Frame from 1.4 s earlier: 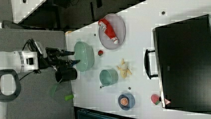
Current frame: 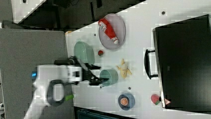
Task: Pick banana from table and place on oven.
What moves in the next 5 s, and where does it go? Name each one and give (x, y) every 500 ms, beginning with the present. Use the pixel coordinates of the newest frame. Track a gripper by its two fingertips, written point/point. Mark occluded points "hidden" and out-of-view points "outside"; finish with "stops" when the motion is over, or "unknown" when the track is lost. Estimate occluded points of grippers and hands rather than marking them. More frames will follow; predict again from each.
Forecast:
peeled plush banana: (124, 69) (124, 69) (124, 68) (124, 65) (124, 63) stops
black two-finger gripper: (101, 68)/(109, 79) (109, 66)/(117, 76) (117, 65)/(125, 74) (118, 67)/(124, 73) (119, 70)/(122, 72) (102, 72)/(105, 75) (92, 74)/(95, 78) (99, 75)/(102, 79) (121, 75)/(125, 80) (160, 75)/(164, 80) (154, 75)/(161, 82)

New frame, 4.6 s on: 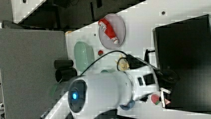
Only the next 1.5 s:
black two-finger gripper: (171, 75)/(175, 81) (147, 75)/(156, 82) (122, 74)/(136, 84) (108, 74)/(125, 85)

